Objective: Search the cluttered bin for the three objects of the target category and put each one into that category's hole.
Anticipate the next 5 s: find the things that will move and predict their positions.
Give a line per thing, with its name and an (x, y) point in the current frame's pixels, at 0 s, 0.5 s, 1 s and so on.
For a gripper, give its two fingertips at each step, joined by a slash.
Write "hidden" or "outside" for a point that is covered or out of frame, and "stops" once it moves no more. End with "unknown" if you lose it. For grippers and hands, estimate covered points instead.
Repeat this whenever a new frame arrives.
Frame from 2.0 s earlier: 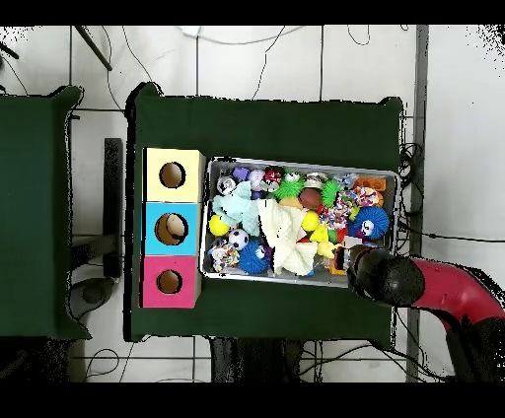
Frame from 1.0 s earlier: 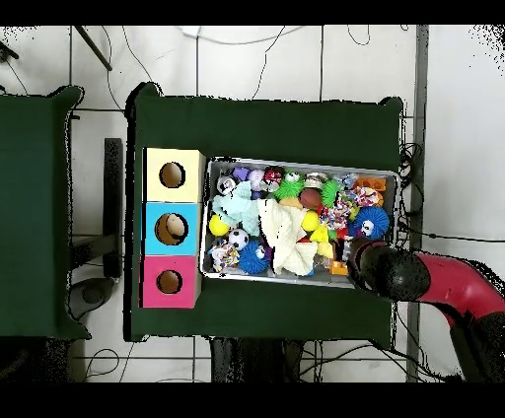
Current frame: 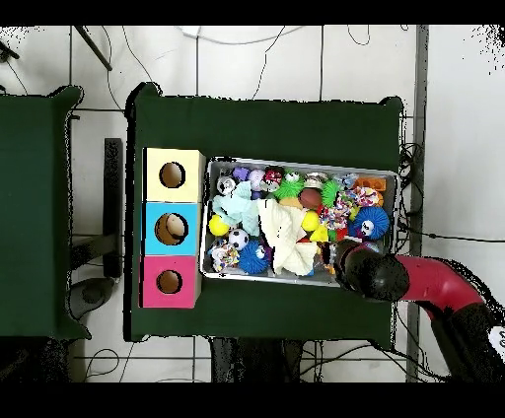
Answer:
small plush toy with key ring: (323, 252) (320, 253) (317, 253) (319, 253) (320, 253) (323, 255) (326, 258) (326, 258) (327, 259) (327, 263) (325, 270)
gripper: (325, 243)/(339, 243) (311, 244)/(325, 242) (308, 239)/(322, 238) (311, 237)/(324, 236) (311, 238)/(325, 237) (316, 244)/(329, 244) (318, 249)/(331, 249) (319, 249)/(331, 249) (326, 247)/(327, 247) (327, 255)/(328, 255) (326, 267)/(328, 267)

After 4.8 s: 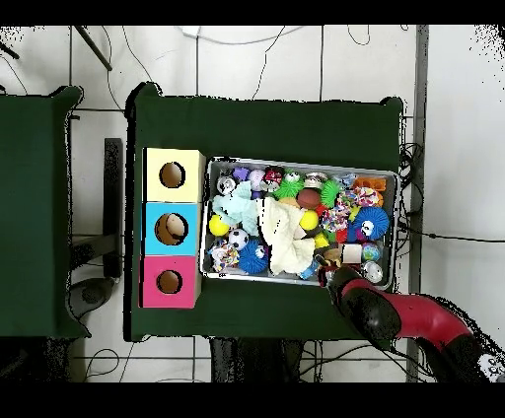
small plush toy with key ring: (326, 268) (324, 274) (312, 275) (300, 261) (309, 243) (319, 228) (327, 213) (316, 198) (298, 199) hidden hidden
cream cloth: (286, 236) (286, 236) (285, 234) (280, 228) stops
gripper: (327, 259)/(328, 259) (327, 268)/(329, 268) (320, 268)/(322, 268) (308, 257)/(309, 257) (309, 233)/(310, 233) (323, 226)/(324, 226) (331, 216)/(331, 216) (330, 197)/(331, 197) (315, 190)/(315, 190) (290, 208)/(291, 208) (262, 230)/(263, 230)

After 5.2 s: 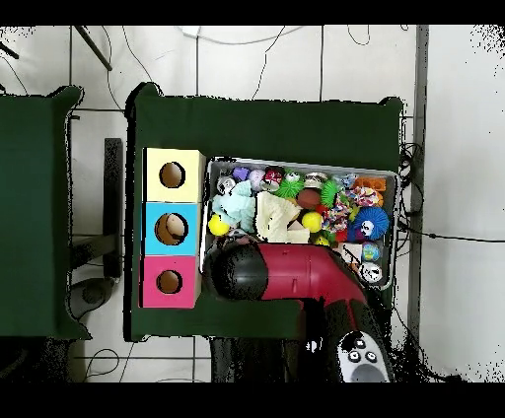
gripper: (249, 245)/(249, 245) (234, 259)/(235, 259) (209, 269)/(209, 269) (184, 268)/(184, 268) (177, 263)/(177, 263) (176, 260)/(176, 260) (176, 262)/(176, 262) (176, 276)/(176, 276) (178, 282)/(178, 282) (183, 276)/(183, 276) (184, 270)/(185, 271)

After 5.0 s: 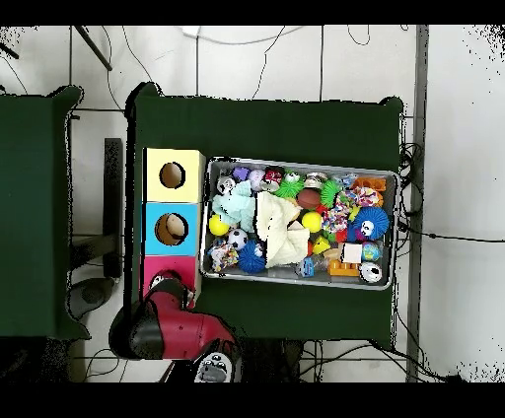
gripper: (185, 271)/(185, 271) (182, 267)/(186, 269) (181, 266)/(186, 269) (168, 278)/(175, 282) (163, 280)/(174, 287) (165, 280)/(178, 289) (173, 280)/(178, 283) (175, 281)/(176, 282) (178, 278)/(179, 279) (180, 277)/(181, 277) (178, 274)/(179, 275)

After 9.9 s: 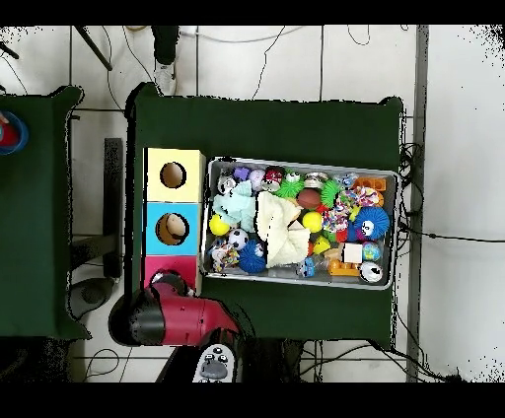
gripper: (184, 274)/(185, 274) (174, 272)/(186, 277) (174, 272)/(185, 277) (179, 281)/(182, 282) (183, 282)/(183, 282) (182, 282)/(182, 282) (183, 281)/(183, 281) (182, 273)/(182, 273) (180, 274)/(180, 274) (177, 272)/(177, 272) (198, 254)/(198, 254)

